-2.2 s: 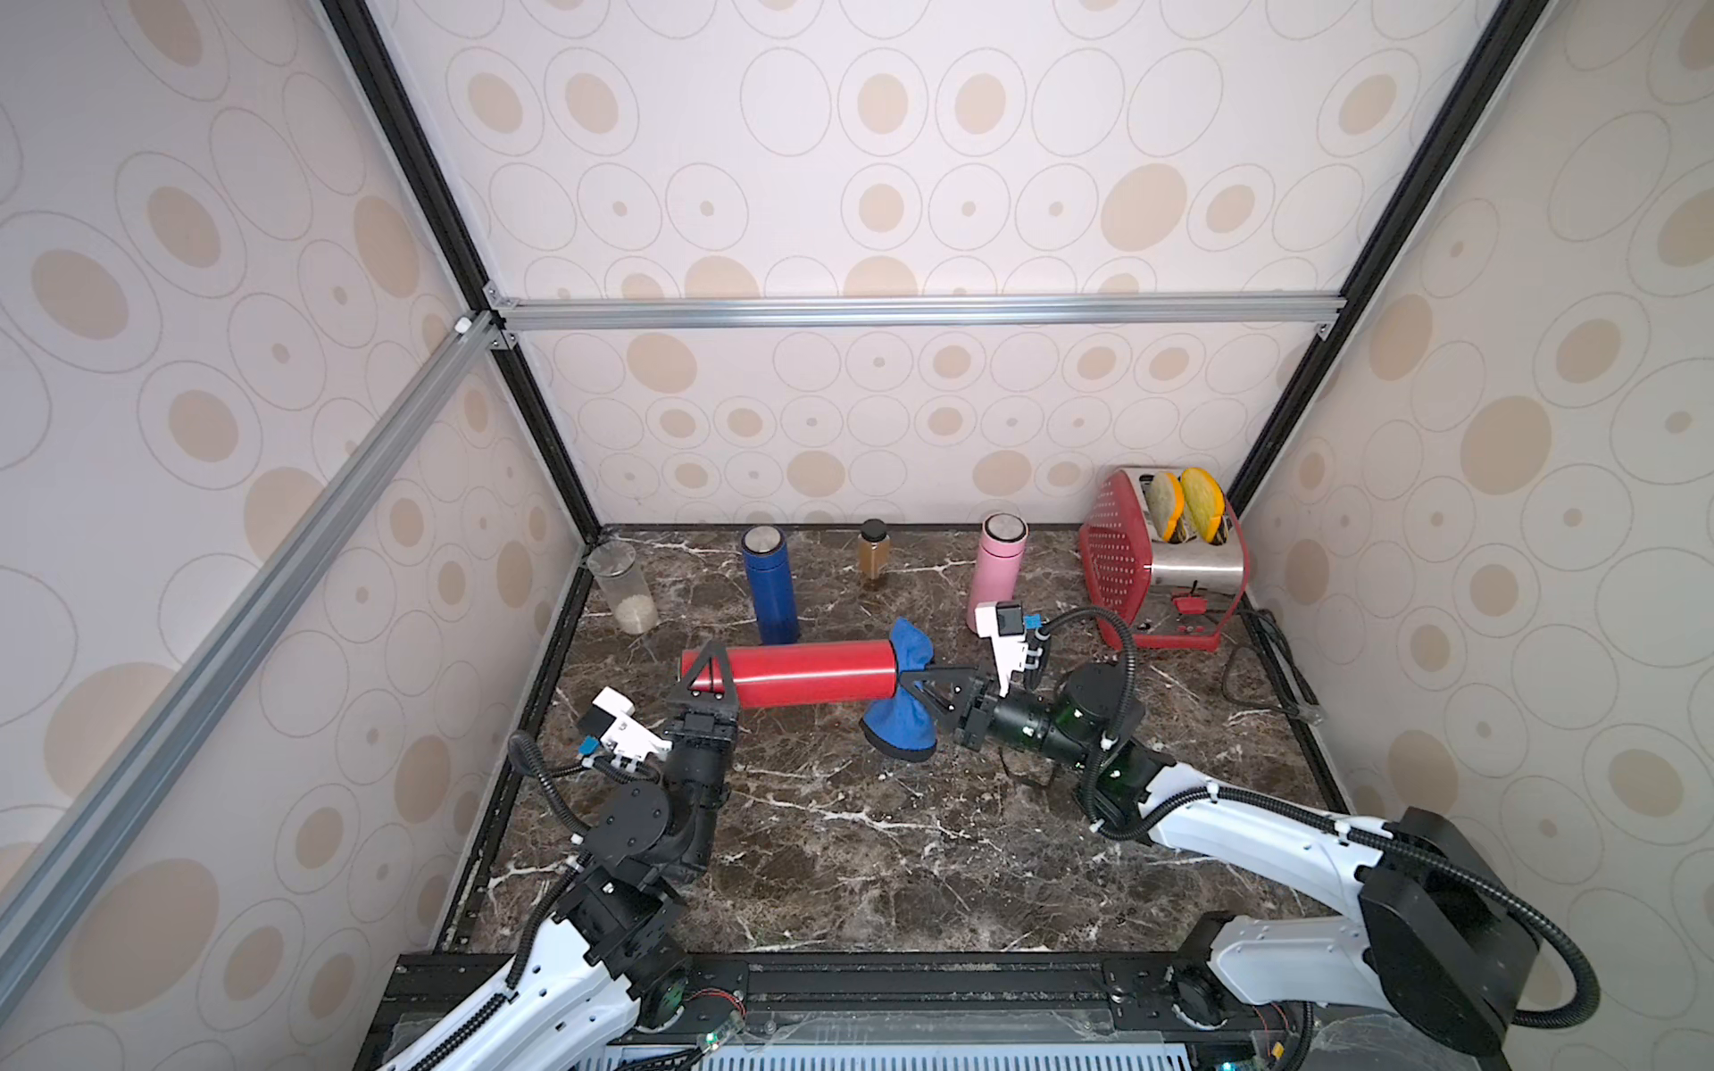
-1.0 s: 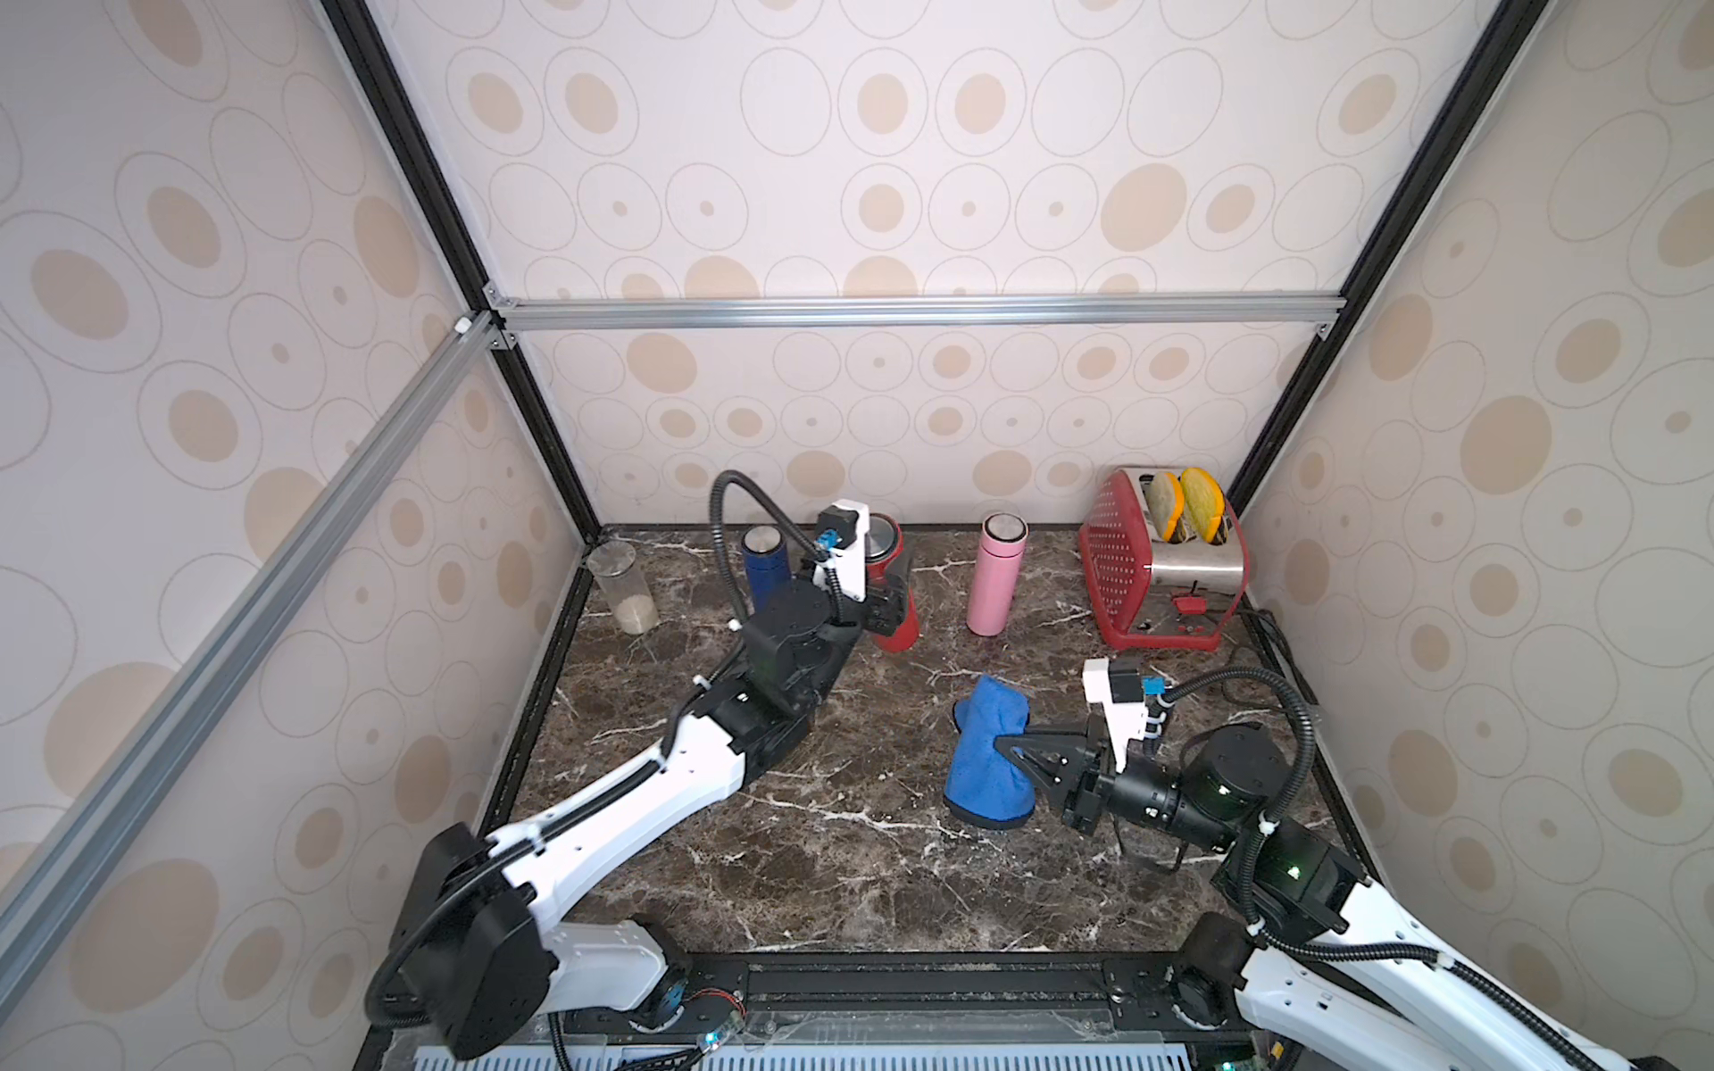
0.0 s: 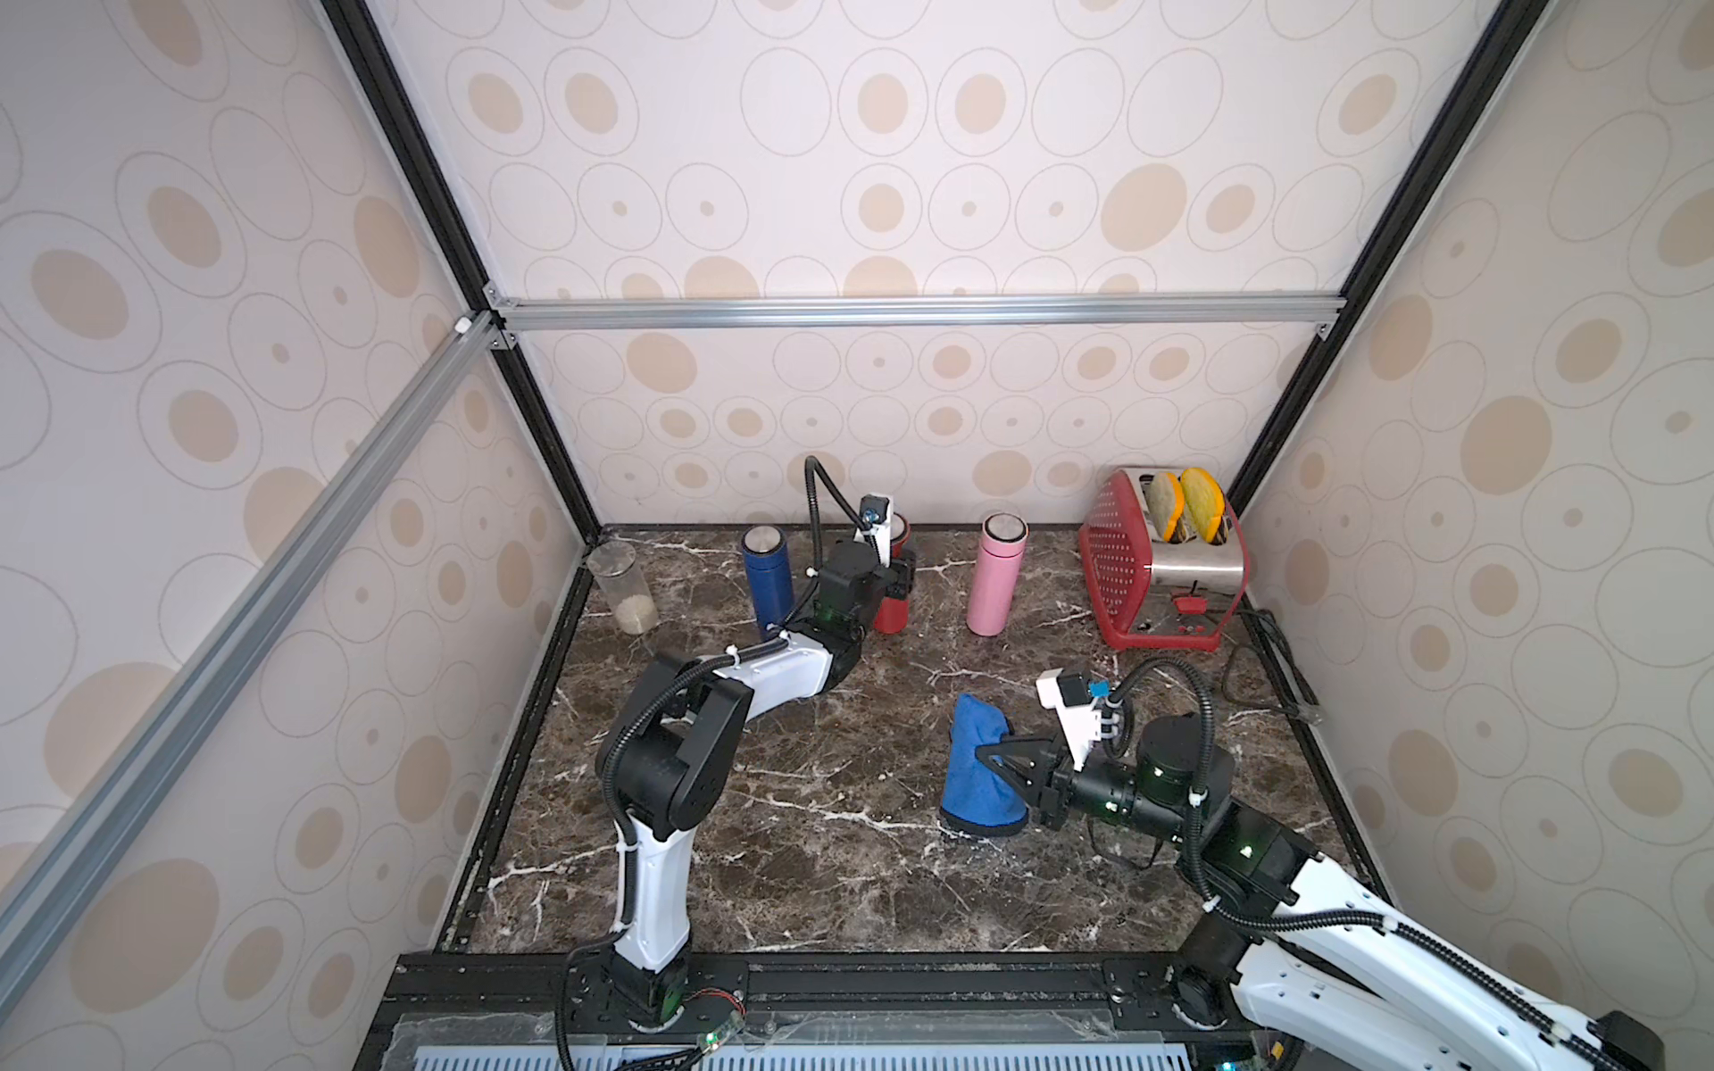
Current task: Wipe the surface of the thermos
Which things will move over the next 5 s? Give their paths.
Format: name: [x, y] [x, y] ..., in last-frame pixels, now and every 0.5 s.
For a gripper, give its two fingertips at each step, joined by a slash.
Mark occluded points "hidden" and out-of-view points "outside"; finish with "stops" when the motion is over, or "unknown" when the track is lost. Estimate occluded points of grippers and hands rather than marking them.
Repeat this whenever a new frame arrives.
pink thermos: [996, 576] [996, 576] [996, 576] [996, 576] [996, 576] [996, 576] [996, 576] [996, 576] [995, 578] [984, 599] [952, 662]
blue cloth: [983, 766] [981, 766] [980, 766] [981, 766] [987, 769] [999, 778] [1010, 783] [1016, 788] [1019, 790] [1019, 786] [998, 754]
left gripper: [878, 568]/[916, 573] [880, 571]/[919, 578] [882, 571]/[927, 580] [885, 565]/[935, 576] [905, 557]/[949, 569] [961, 549]/[1010, 564] [977, 557]/[1027, 576] [977, 557]/[1033, 576] [974, 561]/[1028, 577] [966, 580]/[1008, 595] [937, 641]/[973, 662]
right gripper: [975, 747]/[980, 760] [972, 745]/[979, 759] [970, 744]/[977, 758] [973, 744]/[979, 758] [979, 748]/[987, 761] [993, 761]/[1001, 772] [1005, 766]/[1013, 780] [1010, 769]/[1018, 782] [1013, 772]/[1021, 785] [1013, 767]/[1021, 778] [987, 733]/[995, 745]

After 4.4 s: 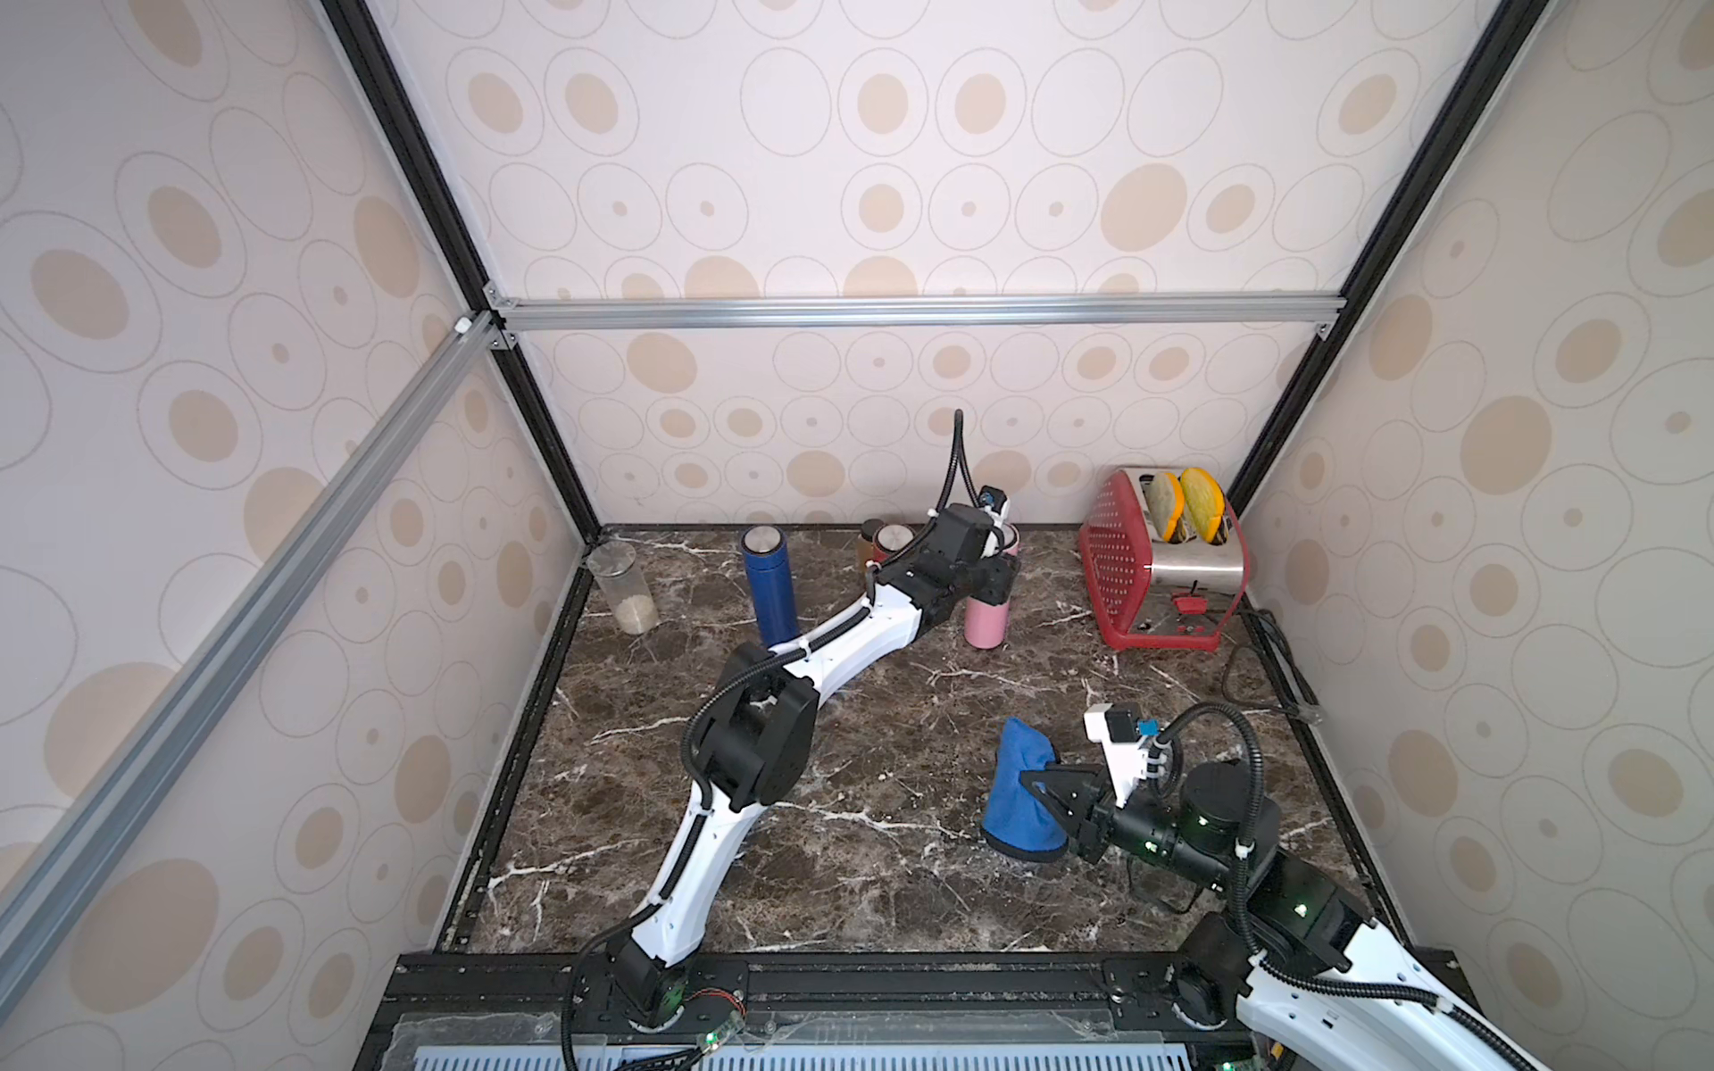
pink thermos: [991, 586] [958, 650] [925, 713] [905, 753] [903, 757] [903, 757] [903, 754] [901, 751] [887, 740] [863, 720] [855, 707]
blue cloth: [1023, 793] [1002, 761] [981, 729] [960, 706] [940, 704] [933, 703] [937, 728] [933, 757] [922, 742] [904, 697] [896, 701]
left gripper: [972, 568]/[1015, 581] [943, 629]/[980, 649] [913, 690]/[945, 716] [896, 732]/[926, 761] [892, 738]/[924, 765] [891, 739]/[923, 766] [886, 739]/[918, 766] [881, 738]/[915, 766] [865, 728]/[901, 752] [839, 713]/[880, 731] [831, 702]/[872, 719]
right gripper: [1018, 774]/[1026, 785] [992, 740]/[1000, 752] [967, 706]/[975, 719] [944, 686]/[952, 699] [921, 688]/[930, 701] [918, 687]/[926, 700] [928, 710]/[935, 724] [928, 745]/[932, 761] [913, 729]/[917, 744] [893, 681]/[899, 694] [886, 684]/[893, 698]

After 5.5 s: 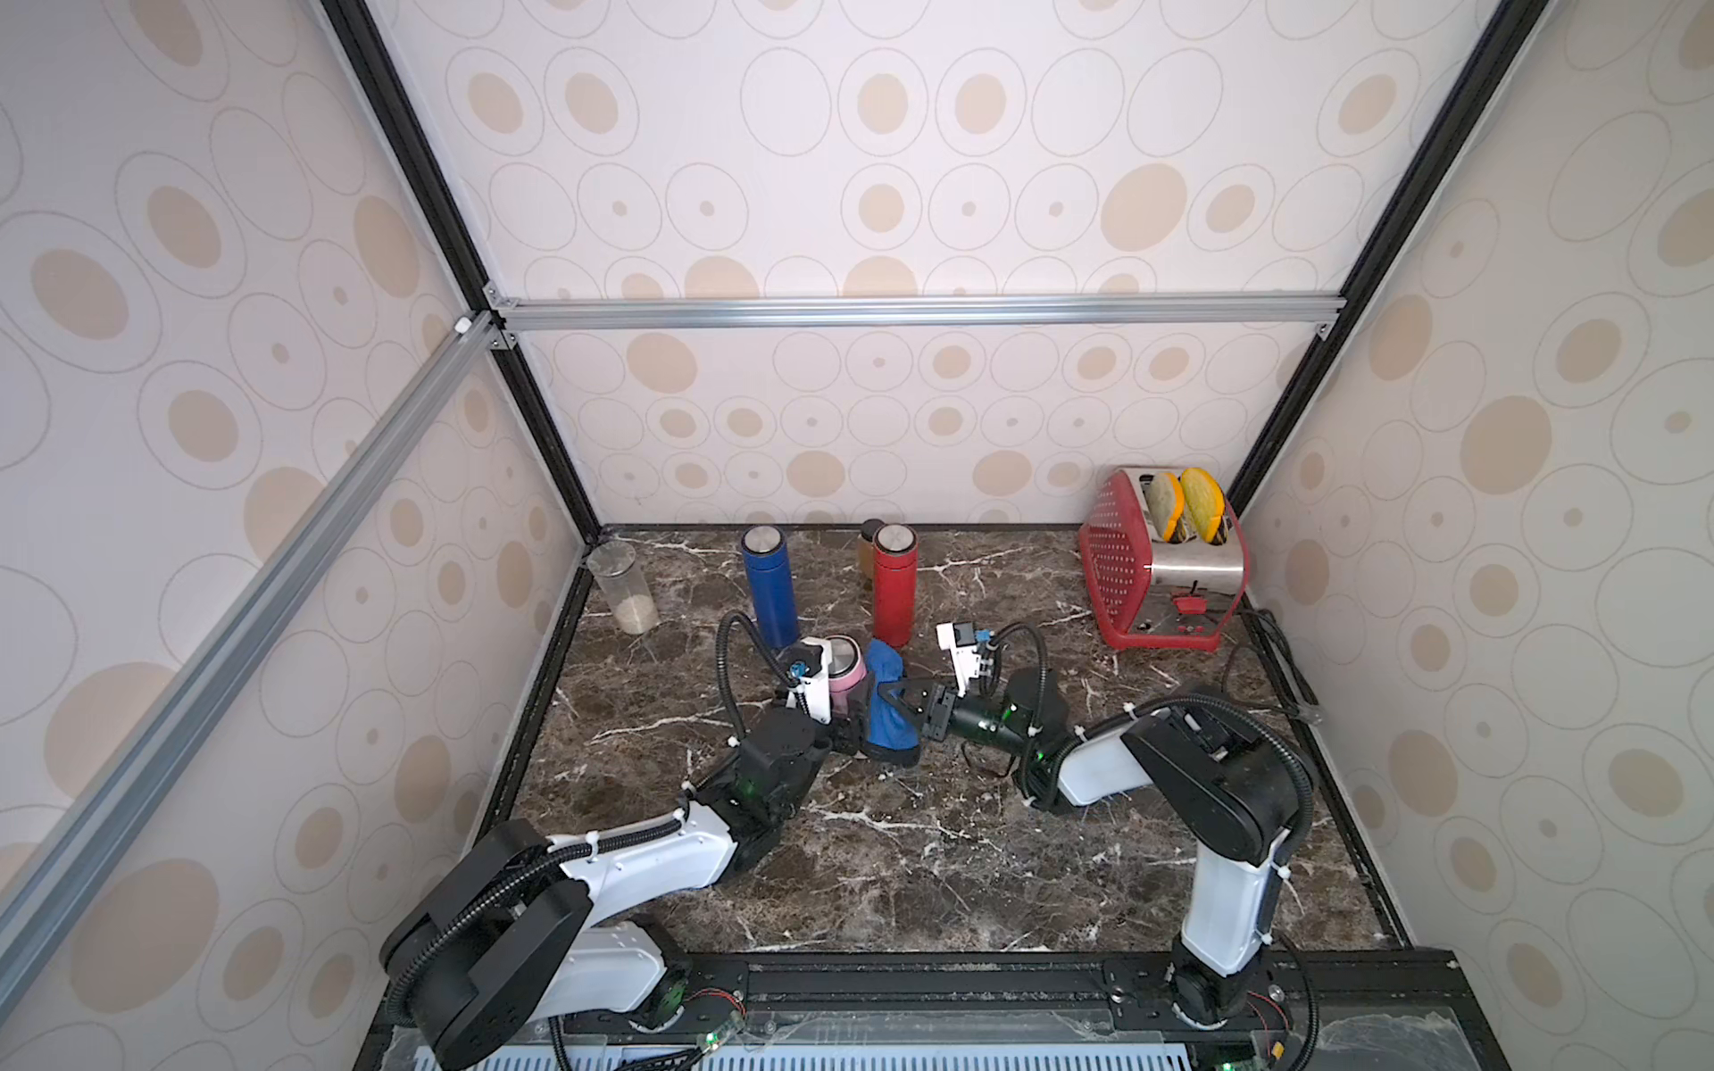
pink thermos: [846, 693] [844, 688] [852, 693] [852, 691] [863, 705] [872, 711] [864, 721] [856, 736] stops
blue cloth: [889, 704] [886, 693] [897, 734] [897, 701] [904, 733] [928, 739] [970, 749] [981, 768] [972, 794] [956, 817] [913, 822]
right gripper: [878, 688]/[886, 702] [886, 685]/[892, 699] [889, 718]/[895, 731] [887, 685]/[892, 698] [896, 713]/[901, 726] [913, 715]/[921, 729] [953, 728]/[961, 742] [965, 749]/[973, 763] [956, 775]/[965, 787] [938, 798]/[948, 809] [889, 801]/[898, 812]

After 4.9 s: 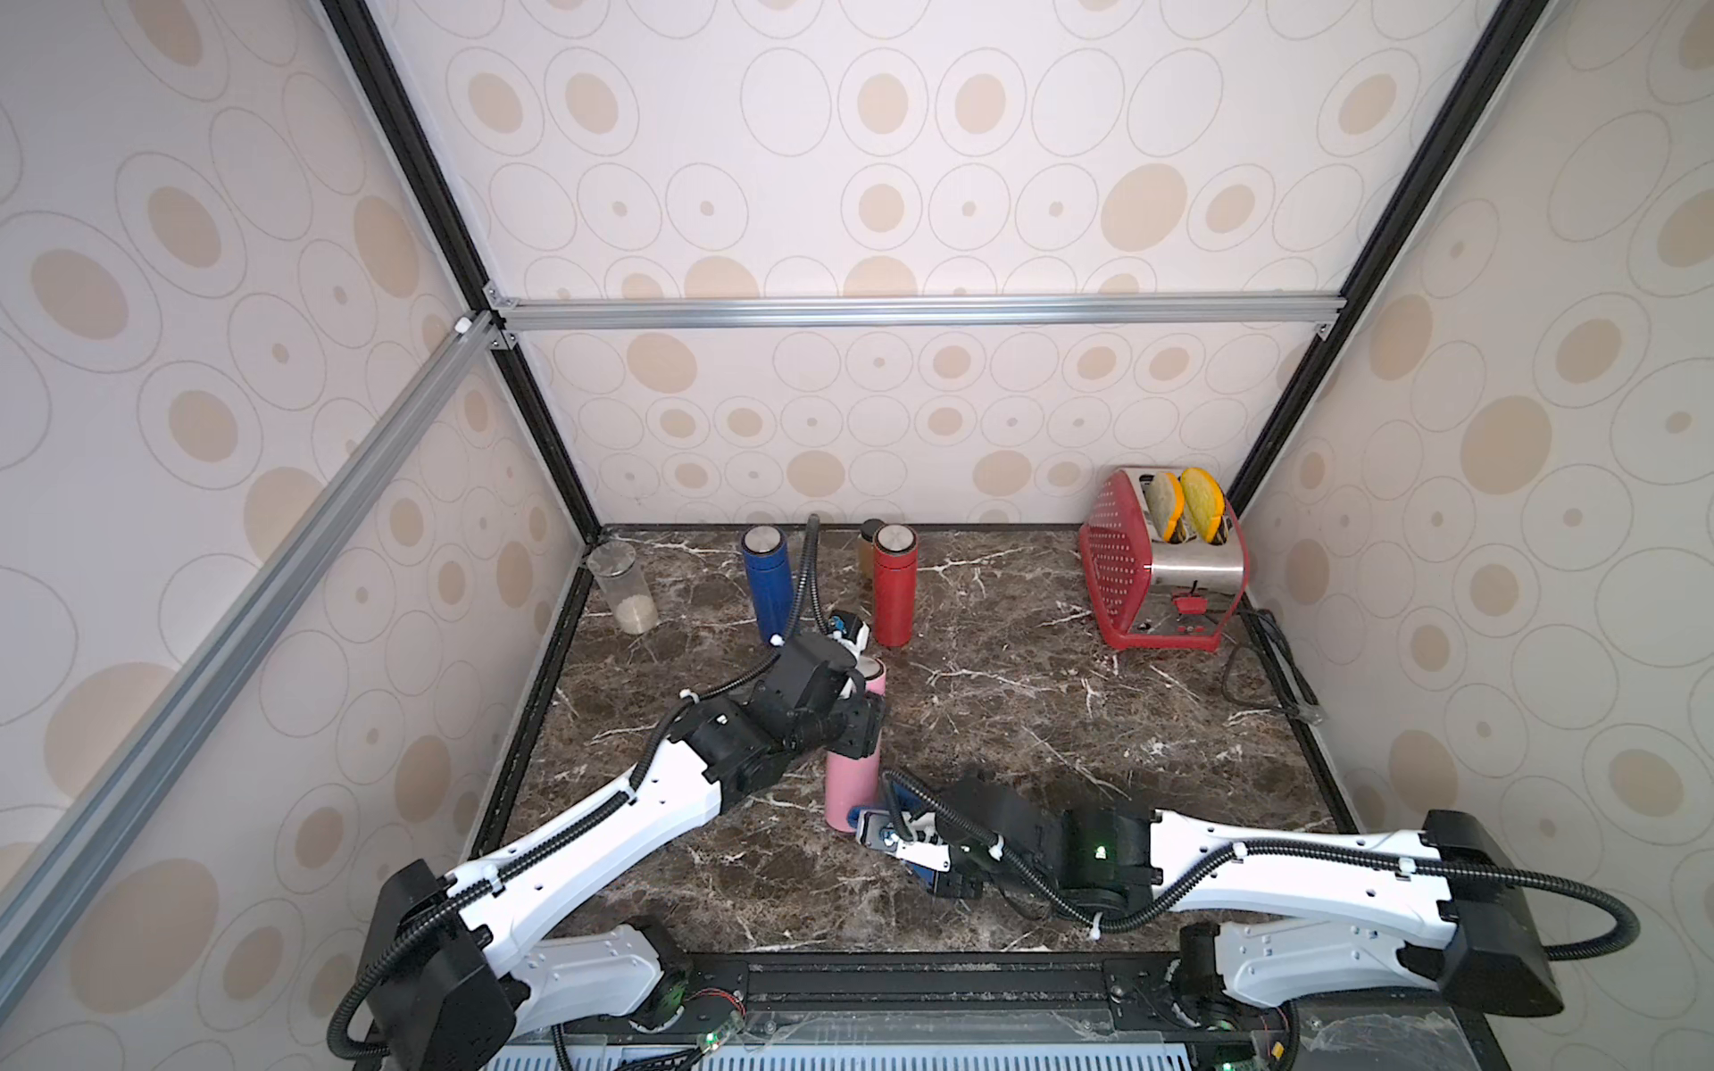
pink thermos: [854, 744] [860, 752] [858, 750] [863, 740] [868, 725] [874, 717] [882, 708] [888, 705] [893, 704] [889, 715] [877, 734]
blue cloth: [921, 830] [881, 790] [868, 782] [870, 792] [873, 785] [864, 756] [858, 782] [868, 756] [879, 781] [906, 781] [936, 763]
left gripper: [841, 704]/[881, 723] [852, 718]/[892, 728] [852, 716]/[892, 726] [853, 712]/[895, 722] [857, 707]/[900, 715] [864, 705]/[907, 715] [869, 702]/[912, 715] [873, 697]/[917, 711] [877, 696]/[923, 710] [872, 706]/[916, 719] [859, 722]/[899, 734]
right gripper: [897, 809]/[905, 822] [857, 768]/[870, 774] [845, 763]/[859, 766] [849, 772]/[864, 773] [851, 772]/[867, 770] [847, 747]/[863, 746] [842, 770]/[858, 770] [850, 744]/[866, 744] [862, 766]/[878, 766] [891, 770]/[906, 771] [918, 757]/[932, 759]

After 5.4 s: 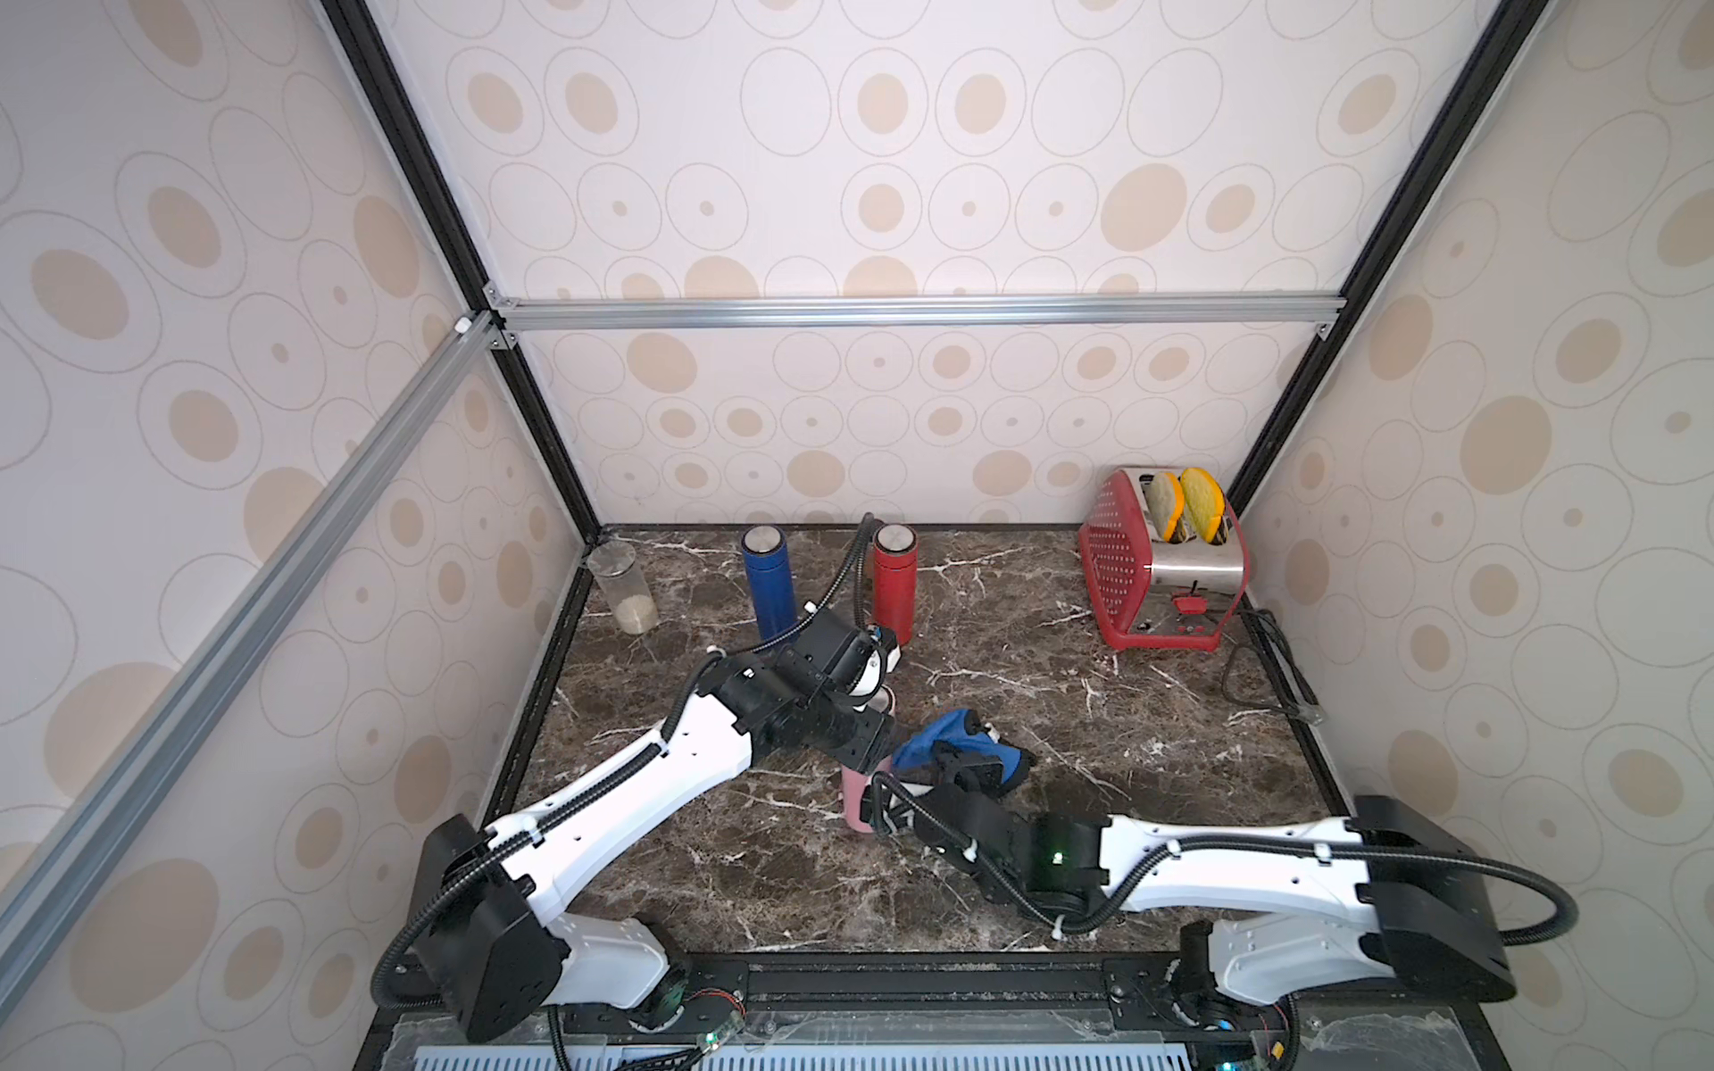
pink thermos: [868, 747] [891, 755] [913, 760] [927, 758] [927, 764] [930, 774] [932, 781] [933, 785] [941, 787] [930, 765] [936, 757]
blue cloth: [959, 750] [972, 730] [967, 714] [932, 715] [931, 735] [928, 741] [930, 741] [938, 741] [965, 770] [991, 782] [995, 796]
left gripper: [849, 734]/[886, 744] [877, 740]/[911, 764] [902, 748]/[929, 780] [913, 759]/[935, 791] [914, 767]/[935, 799] [917, 773]/[937, 811] [919, 776]/[938, 818] [920, 776]/[941, 818] [926, 771]/[951, 806] [919, 738]/[952, 769] [923, 729]/[960, 759]
right gripper: [937, 747]/[951, 750] [960, 714]/[969, 723] [961, 693]/[968, 706] [928, 707]/[936, 720] [938, 725]/[943, 738] [941, 740]/[948, 751] [937, 737]/[945, 749] [931, 725]/[939, 738] [958, 755]/[966, 769] [971, 760]/[979, 773] [969, 772]/[977, 786]

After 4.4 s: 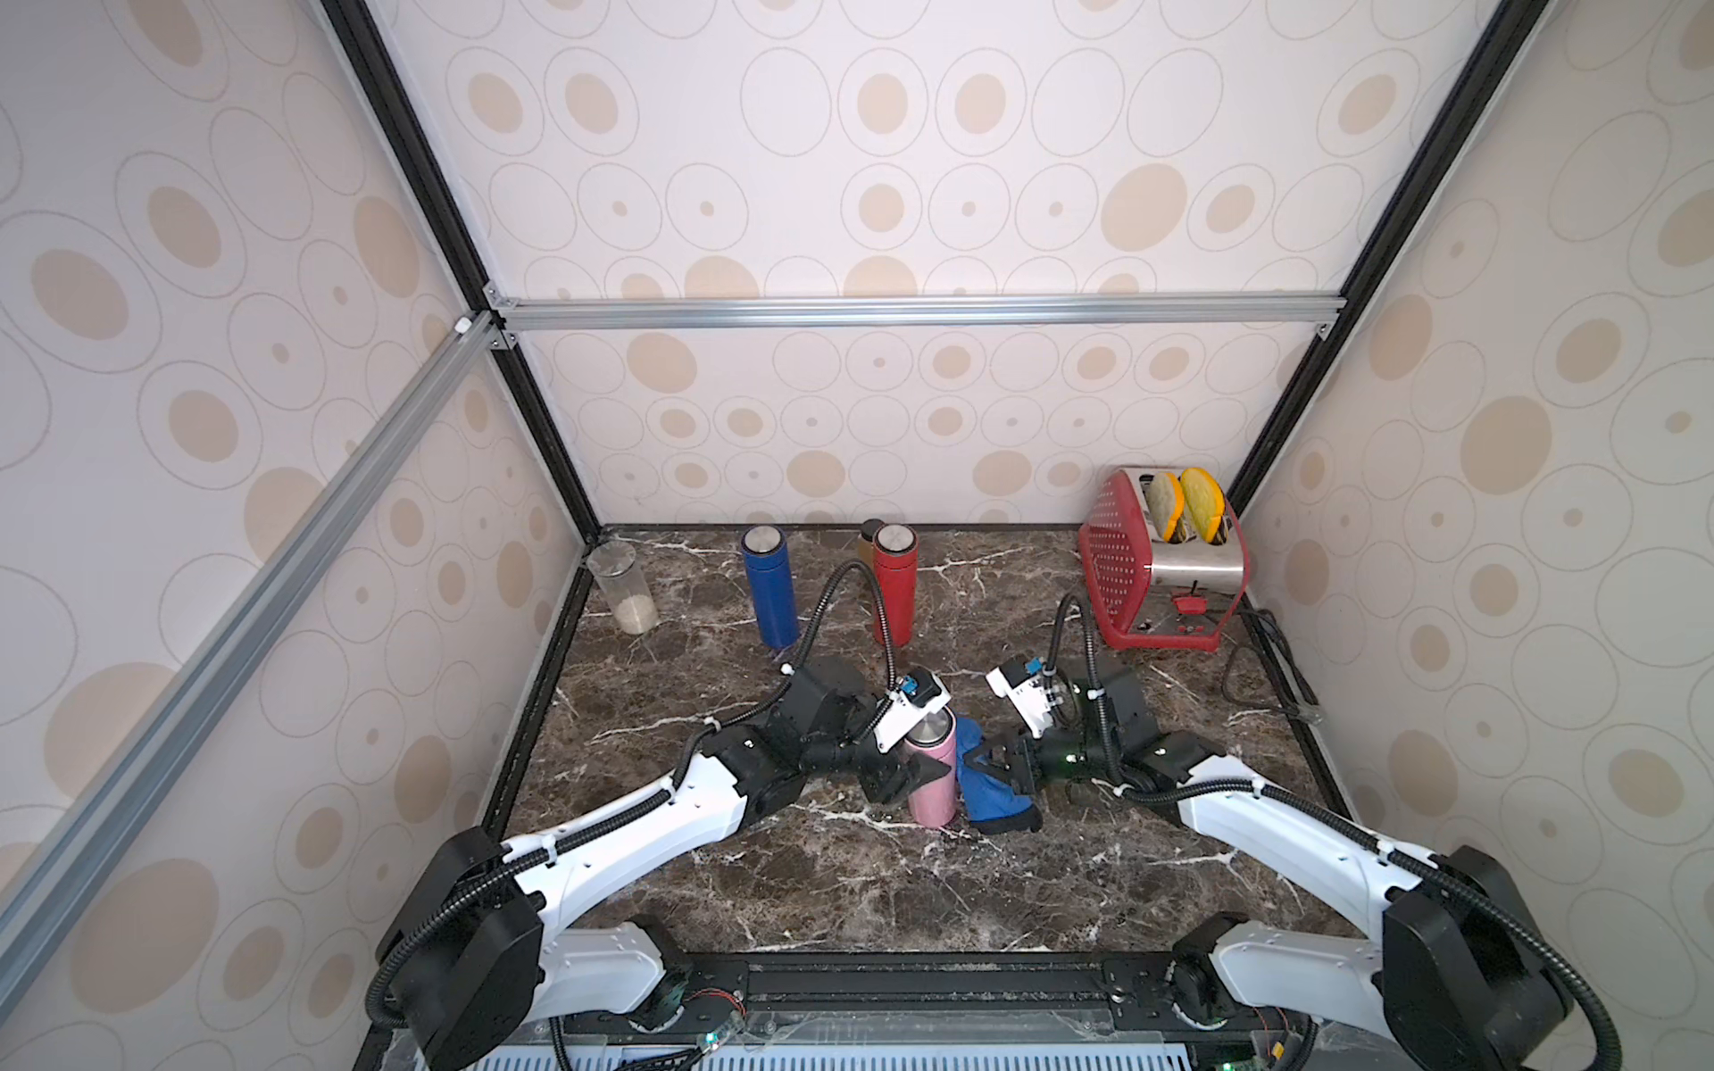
blue cloth: [991, 779] [994, 798] [1003, 786] [1021, 740] [1000, 723] [962, 702] [977, 735] [964, 708] [960, 699] [989, 704] [1020, 710]
left gripper: [919, 739]/[951, 771] [921, 728]/[959, 758] [931, 734]/[966, 763] [935, 736]/[971, 764] [937, 738]/[972, 765] [942, 739]/[979, 764] [938, 741]/[970, 770] [942, 740]/[980, 765] [943, 736]/[983, 758] [931, 731]/[974, 751] [919, 728]/[964, 747]
right gripper: [972, 758]/[980, 771] [967, 774]/[975, 787] [980, 762]/[988, 776] [1006, 718]/[1014, 731] [978, 700]/[986, 713] [942, 690]/[950, 704] [962, 718]/[971, 731] [950, 693]/[958, 707] [947, 685]/[955, 699] [977, 684]/[985, 698] [1010, 683]/[1018, 696]

